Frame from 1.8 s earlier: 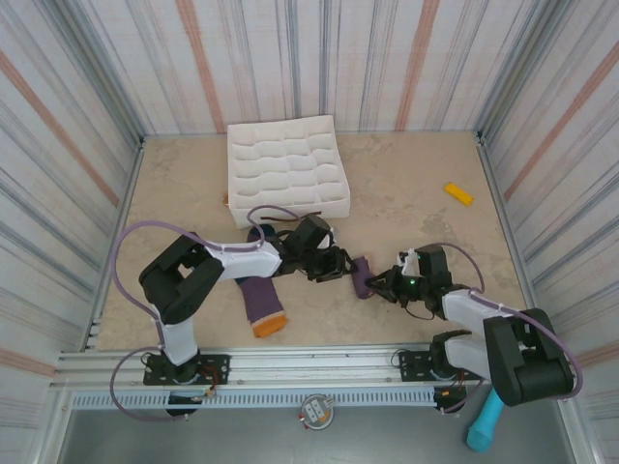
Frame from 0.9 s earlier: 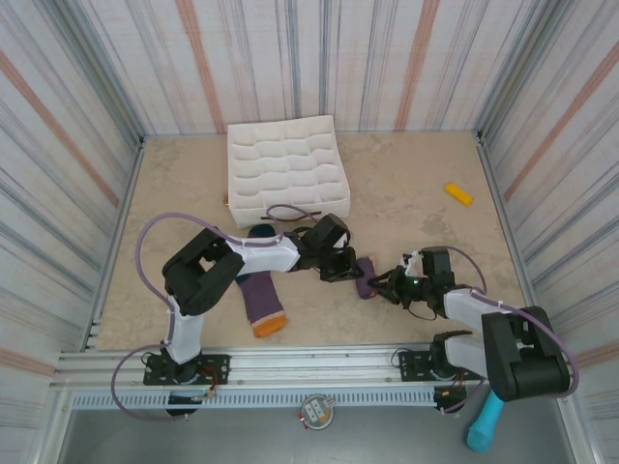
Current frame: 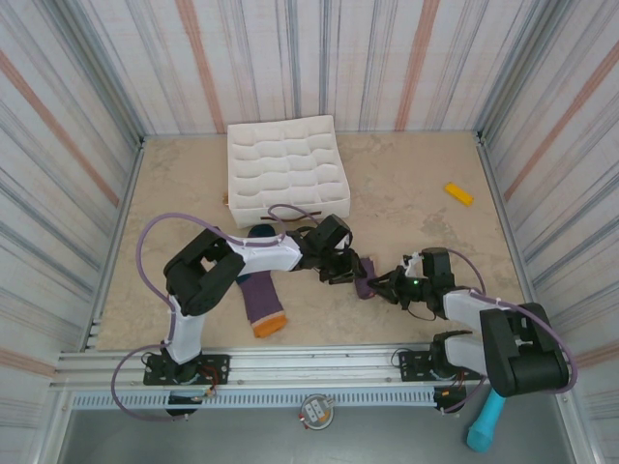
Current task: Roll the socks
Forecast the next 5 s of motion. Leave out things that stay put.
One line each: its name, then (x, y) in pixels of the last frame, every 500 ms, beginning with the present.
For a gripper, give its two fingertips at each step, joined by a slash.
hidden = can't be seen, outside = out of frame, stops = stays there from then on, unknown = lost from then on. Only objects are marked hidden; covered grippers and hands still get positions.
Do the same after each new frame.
rolled purple sock: (365, 277) (366, 276) (366, 278) (364, 279) (361, 278) (361, 277) (361, 277) (366, 264) (368, 254) stops
robot's left gripper: (353, 280)/(365, 277) (360, 277)/(363, 276) (359, 278)/(362, 278) (357, 279)/(360, 279) (353, 278)/(356, 278) (356, 277)/(358, 277) (351, 277)/(360, 276) (324, 251)/(340, 248) (269, 204)/(288, 200) (221, 198)/(240, 194) (223, 208)/(237, 206)
robot's right gripper: (368, 283)/(370, 286) (368, 280)/(371, 287) (369, 268)/(382, 284) (359, 278)/(380, 293) (356, 279)/(378, 289) (356, 283)/(371, 289) (360, 285)/(366, 287) (369, 275)/(375, 277) (367, 256)/(374, 257) stops

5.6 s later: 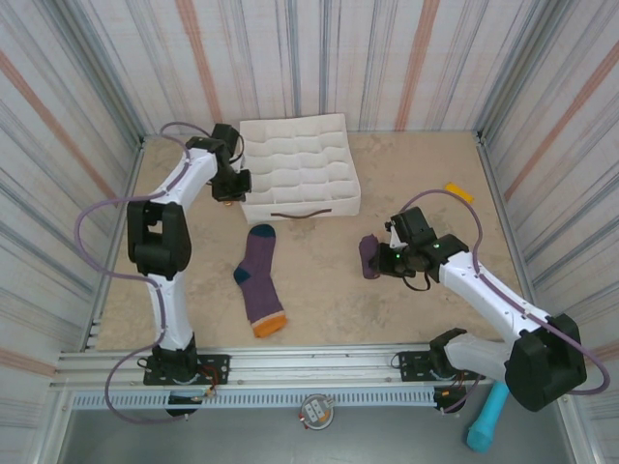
rolled purple sock: (369, 257) (378, 256) (380, 226) (380, 211) (382, 212) (383, 217) (383, 220) hidden hidden hidden hidden
white compartment organizer box: (299, 168) (332, 167) (345, 184) (345, 191) (343, 191) (343, 192) (343, 193) (344, 195) stops
robot's left gripper: (244, 200)/(245, 200) (274, 193)/(275, 193) (288, 213)/(289, 213) (285, 217)/(285, 217) (281, 216)/(282, 216) stops
robot's right gripper: (371, 264)/(377, 266) (380, 263)/(387, 264) (386, 229)/(393, 229) (383, 219)/(391, 218) (388, 222)/(395, 219) (386, 224)/(393, 221) (386, 232)/(392, 228) (385, 236)/(391, 232) (383, 246)/(389, 242) stops

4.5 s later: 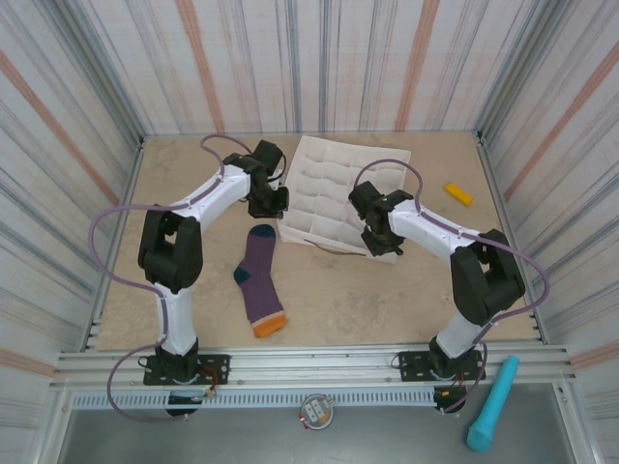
rolled purple sock: hidden hidden hidden hidden hidden hidden (388, 237) (388, 225) (391, 219) (395, 214) (396, 207)
white compartment organizer box: (344, 198) (345, 199) (346, 200) (347, 201) (347, 201) (348, 200) (346, 197) (345, 190) (348, 188) (350, 184) (352, 179)
robot's left gripper: (280, 216)/(281, 216) (280, 216)/(281, 216) (280, 217)/(281, 216) (281, 217)/(281, 217) (281, 217)/(282, 217) (282, 217)/(283, 217) (283, 216)/(283, 216) (283, 215)/(284, 214) (288, 214)/(289, 214) (292, 212)/(293, 212) (286, 212)/(304, 204)
robot's right gripper: (384, 247)/(390, 243) (381, 248)/(390, 243) (379, 250)/(391, 245) (383, 249)/(390, 247) (382, 252)/(390, 250) (376, 249)/(393, 245) (376, 244)/(395, 241) (380, 216)/(394, 216) (382, 215)/(390, 215) (382, 206)/(397, 207) (371, 198)/(396, 198)

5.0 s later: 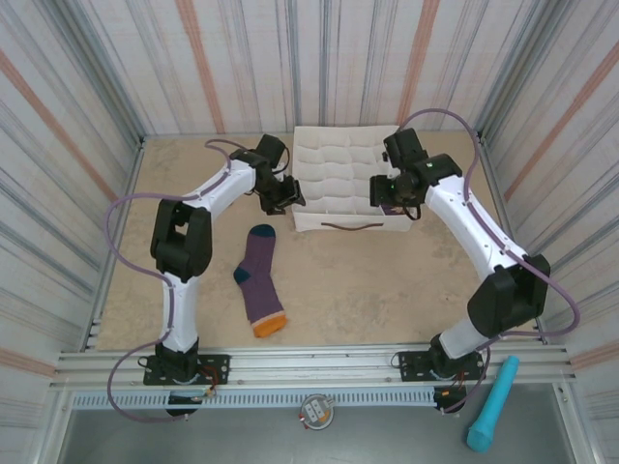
purple sock with orange cuff: (259, 281) (259, 281) (259, 281) (259, 281) (259, 281) (260, 280) (260, 277) (257, 268) (255, 268) (256, 272) (256, 276)
robot's left gripper: (286, 212)/(304, 204) (269, 207)/(299, 196) (241, 280)/(263, 267) (239, 330)/(252, 317) (248, 344)/(259, 332) (256, 336)/(264, 326) (260, 326)/(260, 326) (252, 315)/(252, 315) (250, 314)/(251, 314) (250, 317)/(250, 316) (248, 323)/(249, 323)
robot's right gripper: (371, 198)/(396, 198) (333, 247)/(360, 242) (315, 264)/(340, 258) (309, 265)/(333, 260) (309, 265)/(333, 261) (309, 267)/(334, 262) (304, 293)/(325, 279) (286, 312)/(300, 288) (275, 321)/(283, 298) (246, 263)/(261, 246) (249, 232)/(270, 218)

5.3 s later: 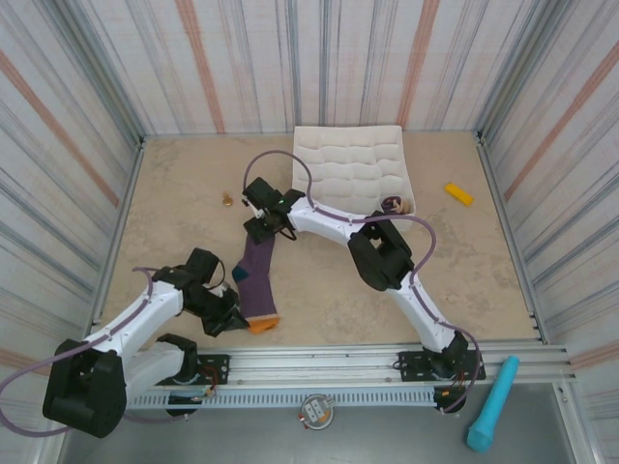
purple sock with orange cuff: (256, 278) (259, 283) (262, 287) (308, 287) (339, 268) (339, 261) (339, 262) (339, 262) (342, 262) stops
robot's left gripper: (248, 326)/(248, 326) (248, 326)/(248, 326) (250, 323)/(250, 323) (286, 307)/(286, 306) (307, 276)/(307, 276) (282, 277)/(299, 268) (263, 295)/(285, 286) (278, 292)/(290, 284) (289, 288)/(290, 287) (293, 292)/(294, 291) (294, 294)/(295, 293)
robot's right gripper: (252, 235)/(272, 223) (256, 238)/(264, 233) (285, 258)/(286, 257) (341, 266)/(342, 265) (382, 247)/(387, 247) (372, 248)/(393, 246) (342, 254)/(374, 244) (323, 281)/(352, 268) (306, 299)/(321, 287) (306, 315)/(316, 304) (303, 309)/(311, 299)

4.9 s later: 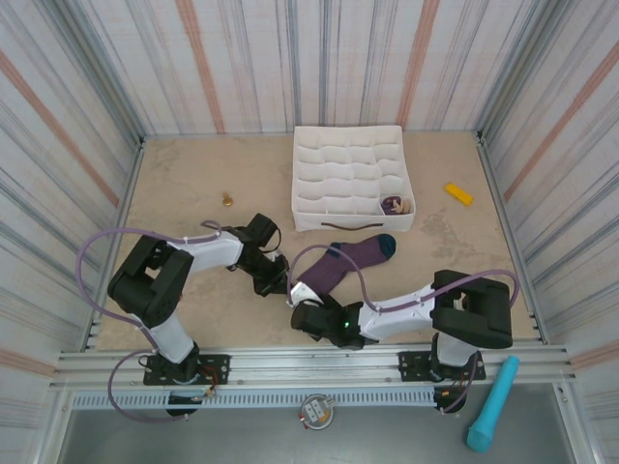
purple sock with orange cuff: (344, 262) (345, 262) (349, 260) (356, 259) (363, 259) stops
robot's left gripper: (294, 293)/(295, 293) (296, 293)/(297, 292) (288, 283)/(302, 270) (291, 280)/(304, 269) (299, 281)/(309, 275) (307, 286)/(315, 282) (311, 284)/(318, 279) (316, 280)/(323, 276) (320, 277)/(320, 277) (316, 280)/(316, 280) (316, 281)/(317, 281)
robot's right gripper: (304, 311)/(313, 300) (304, 299)/(305, 299) (307, 295)/(308, 295) (313, 291)/(313, 291) (326, 287)/(327, 288) (327, 285)/(327, 285) (327, 285)/(327, 285) (326, 284)/(326, 284) (324, 284)/(325, 285) (318, 278)/(329, 275) (318, 288)/(331, 282)

